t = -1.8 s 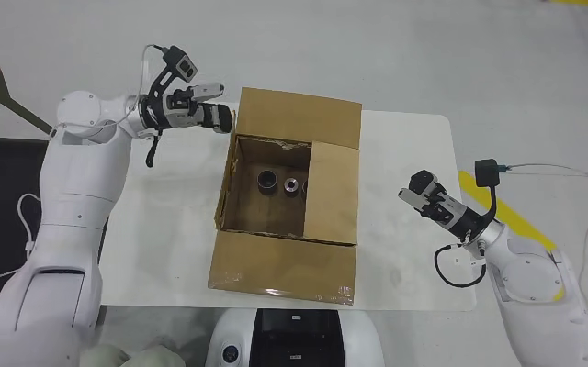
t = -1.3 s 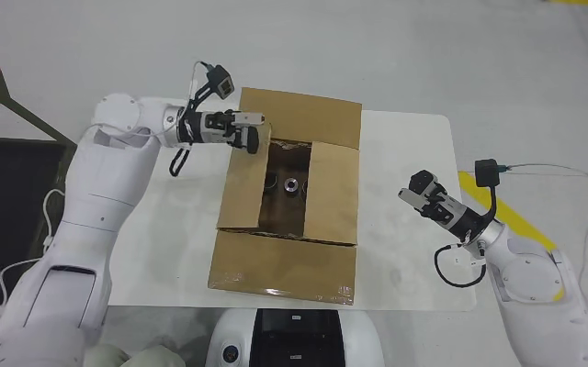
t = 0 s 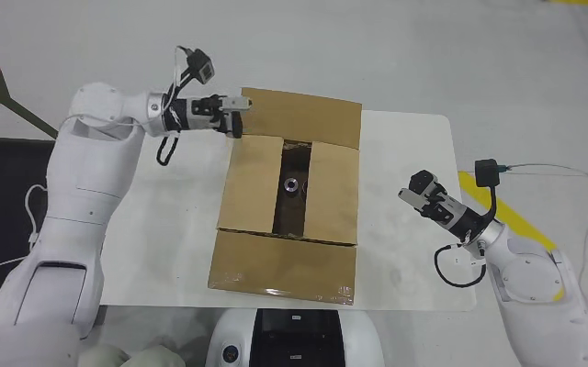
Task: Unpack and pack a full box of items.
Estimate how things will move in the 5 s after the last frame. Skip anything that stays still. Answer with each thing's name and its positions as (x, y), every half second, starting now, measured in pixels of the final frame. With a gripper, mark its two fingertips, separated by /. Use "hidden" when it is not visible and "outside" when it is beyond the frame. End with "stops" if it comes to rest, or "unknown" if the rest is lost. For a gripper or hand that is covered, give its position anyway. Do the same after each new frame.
brown cardboard box: (288, 195) (288, 195) (288, 195) (288, 195) (288, 197) (291, 200) (290, 208) (289, 215) stops
robot's left gripper: (248, 124)/(247, 101) (236, 94)/(238, 68) (221, 81)/(226, 53) (234, 97)/(245, 69) (256, 113)/(264, 78) (267, 115)/(262, 73) (270, 112)/(255, 71) (266, 114)/(243, 74) (265, 140)/(247, 106) (259, 157)/(250, 129) (257, 159)/(250, 133)

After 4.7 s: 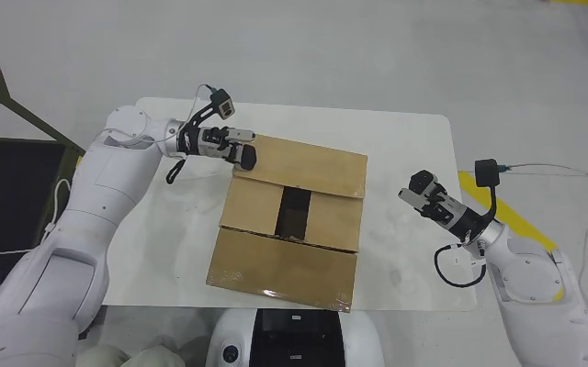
brown cardboard box: (288, 219) (288, 219) (288, 219) (288, 219) (288, 219) (288, 219) (288, 218) (290, 213) (295, 195) stops
robot's right gripper: (401, 191)/(415, 176) (401, 191)/(415, 176) (401, 191)/(415, 176) (405, 196)/(411, 188) (389, 246)/(392, 240) (366, 273)/(366, 271) (345, 291)/(341, 284) (352, 295)/(336, 278) (364, 268)/(346, 247) (355, 232)/(344, 218) (370, 195)/(355, 195)

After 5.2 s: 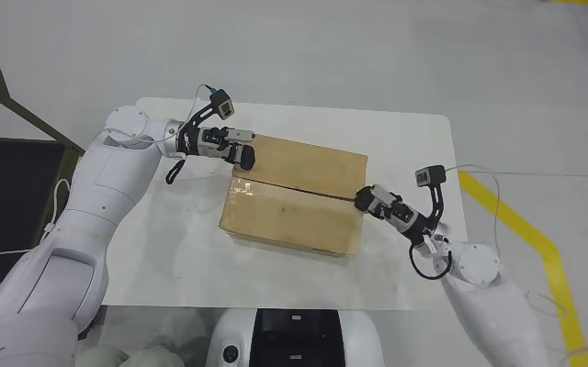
robot's left gripper: (257, 159)/(250, 133) (257, 159)/(250, 133) (257, 159)/(250, 133) (255, 145)/(240, 122) (222, 140)/(197, 120) (195, 155)/(168, 139) (191, 163)/(166, 147) (186, 158)/(159, 139) (185, 180)/(162, 171) (203, 209)/(184, 196) (210, 194)/(194, 175)

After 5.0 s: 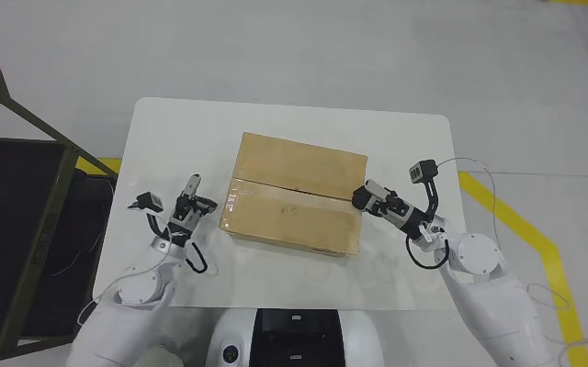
robot's left gripper: (210, 194)/(194, 175) (206, 181)/(196, 171) (205, 168)/(192, 159) (214, 160)/(196, 152) (234, 164)/(214, 159) (261, 167)/(256, 171) (295, 178)/(303, 193) (314, 190)/(328, 215) (257, 167)/(257, 188) (185, 144)/(173, 142) (158, 143)/(148, 126)

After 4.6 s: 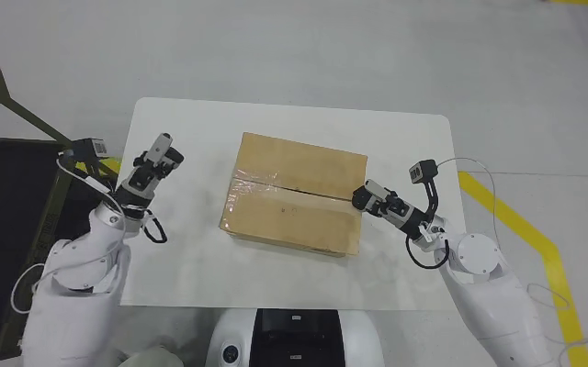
robot's left gripper: (175, 142)/(165, 137) (155, 141)/(144, 123) (142, 133)/(122, 111) stops
robot's right gripper: (366, 182)/(355, 196) (366, 182)/(355, 196) (366, 182)/(355, 196) (371, 178)/(360, 193) (378, 174)/(358, 189) (321, 167)/(318, 188) (315, 165)/(314, 187) (292, 159)/(297, 180) (235, 150)/(251, 176) (212, 148)/(237, 177) (215, 153)/(243, 183)

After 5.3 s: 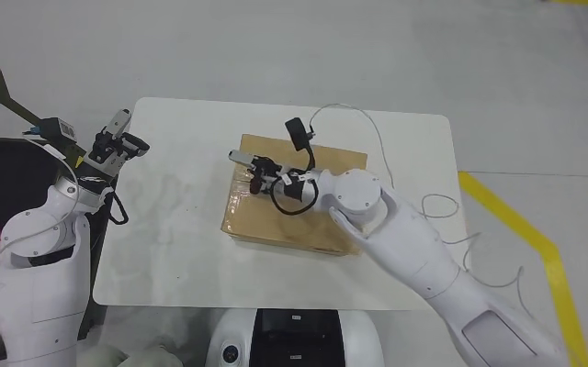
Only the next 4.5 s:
robot's right gripper: (232, 152)/(256, 183) (271, 150)/(287, 184) (314, 153)/(322, 186) (345, 161)/(348, 192) (342, 157)/(337, 183) (274, 142)/(278, 169) (220, 145)/(241, 173) (205, 150)/(235, 178) (215, 156)/(244, 185) (246, 153)/(271, 185)

